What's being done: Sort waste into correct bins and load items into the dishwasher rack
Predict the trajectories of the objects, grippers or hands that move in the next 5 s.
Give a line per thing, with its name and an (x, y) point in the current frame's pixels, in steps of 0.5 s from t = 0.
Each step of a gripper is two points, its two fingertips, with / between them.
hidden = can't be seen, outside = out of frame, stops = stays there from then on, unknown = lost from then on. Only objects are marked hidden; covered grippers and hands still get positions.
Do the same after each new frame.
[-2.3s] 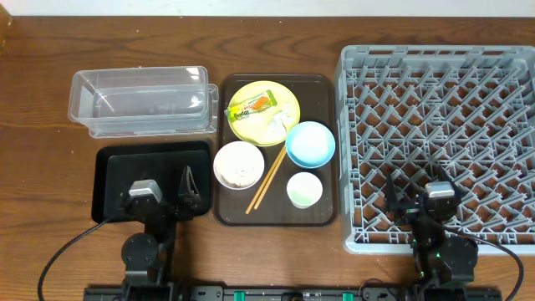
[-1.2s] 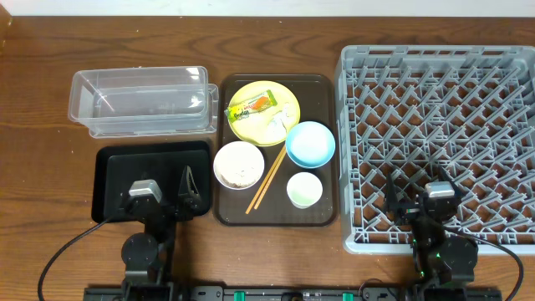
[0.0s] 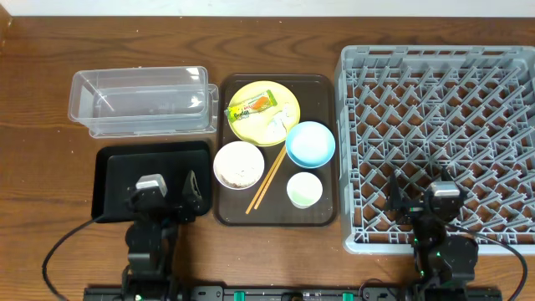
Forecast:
crumpled white tissue: (279, 122) (279, 122) (279, 122) (279, 122) (279, 122) (279, 122) (277, 117) hidden (177, 104) stops
robot's left gripper: (150, 179)/(190, 173) (150, 173)/(192, 165) (159, 162)/(200, 154) (185, 95)/(226, 92) (251, 104)/(282, 109) (264, 124)/(284, 128) (271, 129)/(272, 129) (200, 83)/(201, 83) (155, 94)/(175, 83) (223, 79)/(250, 92) (234, 97)/(257, 113)
robot's right gripper: (393, 171)/(441, 170) (398, 166)/(446, 165) (393, 159)/(439, 157) stops

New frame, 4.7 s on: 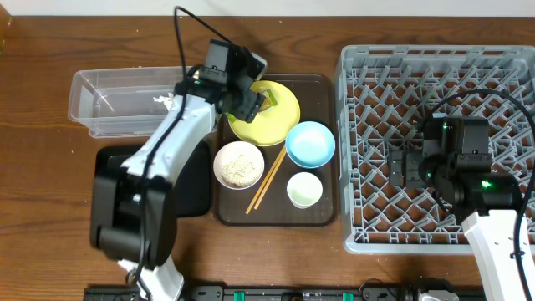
green and orange snack wrapper: (252, 105) (252, 105) (255, 108) (222, 106) (189, 103) (166, 103) (157, 107) (152, 109) stops
pale pink bowl: (239, 165) (239, 165) (239, 165) (239, 165) (239, 165) (239, 165) (239, 165) (239, 165) (239, 163) (236, 156) (209, 150)
leftover rice: (239, 171) (239, 171) (239, 171) (239, 171) (239, 171) (239, 171) (239, 171) (239, 171) (239, 169) (237, 162) (209, 156)
robot's left gripper: (233, 86)/(258, 102) (234, 100)/(257, 117) (241, 117)/(249, 122) (239, 101)/(240, 101) (164, 88)/(171, 80) (161, 90)/(174, 75) (213, 118)/(235, 114) (256, 158)/(276, 162) (264, 168)/(269, 170) (265, 165)/(266, 165) (233, 145)/(234, 145)

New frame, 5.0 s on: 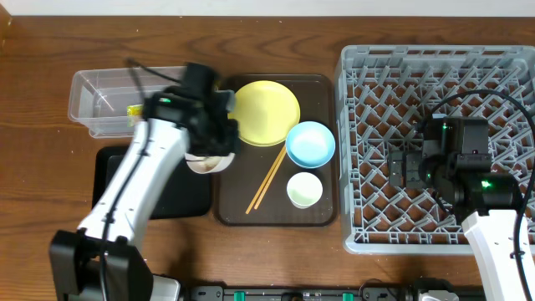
pale pink bowl: (209, 150) (189, 161) (174, 153) (174, 152) (168, 150) (161, 147) (175, 153) (210, 162) (238, 170) stops
leftover rice: (209, 156) (180, 172) (165, 183) stops
robot's left gripper: (233, 145)/(234, 145) (194, 152)/(194, 152) (171, 144)/(171, 143) (168, 139)/(168, 138) (153, 137)/(153, 136) (152, 137)/(152, 136) (168, 140)/(168, 139) (249, 159)/(250, 159) (258, 175)/(262, 176) (260, 161)/(278, 167) (284, 178)/(302, 187)

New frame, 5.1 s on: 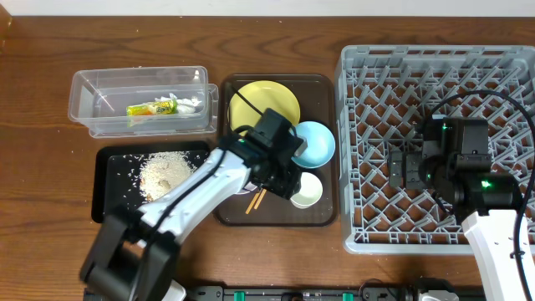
white cup: (304, 190) (297, 171) (298, 123) (315, 128) (317, 131) (320, 129) (326, 127) (332, 125) (357, 135) (398, 155) (439, 175)
robot's left gripper: (287, 182)/(302, 190) (285, 181)/(285, 181) (295, 115)/(295, 115) (308, 134)/(308, 134) (312, 139)/(312, 138) (314, 138)/(314, 138) (319, 142)/(320, 142) (317, 136)/(322, 133) (259, 134)/(274, 130) (209, 127)/(229, 124) (207, 129)/(228, 126)
robot's right gripper: (389, 162)/(434, 160) (389, 160)/(435, 158) (346, 161)/(377, 144) (322, 146)/(340, 113) (316, 157)/(325, 119) (316, 155)/(323, 122) (317, 150)/(323, 126) (319, 143)/(328, 123) (363, 145)/(381, 140) (430, 166)/(458, 173) (434, 172)/(459, 180)

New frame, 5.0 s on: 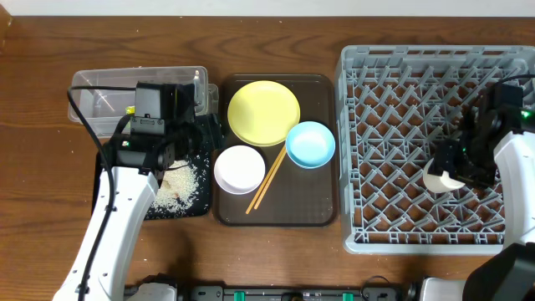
light blue bowl: (310, 145) (310, 145) (310, 145) (310, 145) (310, 145) (310, 145) (310, 145) (308, 149) (308, 144) (340, 106) (411, 50)
pair of wooden chopsticks: (267, 177) (267, 177) (267, 177) (267, 177) (267, 177) (267, 177) (267, 177) (267, 177) (269, 173) (270, 166) (270, 166)
robot's left gripper: (207, 129)/(228, 126) (205, 129)/(226, 126) (205, 130)/(226, 126) (205, 131)/(226, 127) (201, 137)/(225, 133) (176, 158)/(202, 150) stops
robot's right gripper: (434, 171)/(459, 180) (436, 161)/(461, 170) (443, 162)/(469, 171) (439, 163)/(463, 173) (430, 154)/(461, 167) (344, 108)/(371, 97) (304, 131)/(324, 108) (306, 145)/(316, 132) (316, 135)/(316, 135) (365, 66)/(365, 66) (425, 49)/(425, 49)

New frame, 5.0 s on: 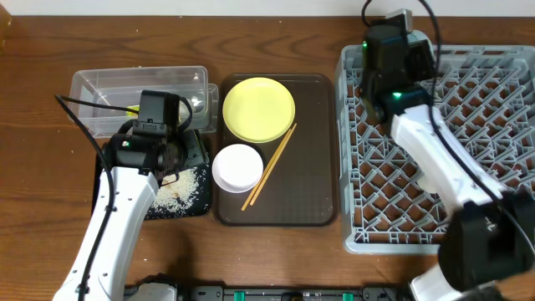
pale pink bowl: (237, 168) (237, 168) (237, 168) (237, 168) (238, 168) (240, 169) (251, 154) (370, 51) (461, 60) (443, 68) (425, 75)
light blue bowl: (411, 50) (391, 64) (379, 79) hidden (363, 100) stops
robot's left gripper: (172, 157)/(200, 148) (172, 157)/(200, 148) (172, 157)/(200, 148) (172, 157)/(200, 148) (131, 175)/(158, 157) (125, 178)/(152, 158) stops
robot's right gripper: (425, 49)/(425, 49) (401, 64)/(401, 64) (378, 90)/(393, 83) (327, 90)/(355, 79) (268, 144)/(288, 132) (259, 166)/(267, 161) (274, 138)/(274, 138) (418, 38)/(418, 38) (472, 52)/(472, 52) (450, 61)/(450, 61) (422, 88)/(432, 86)

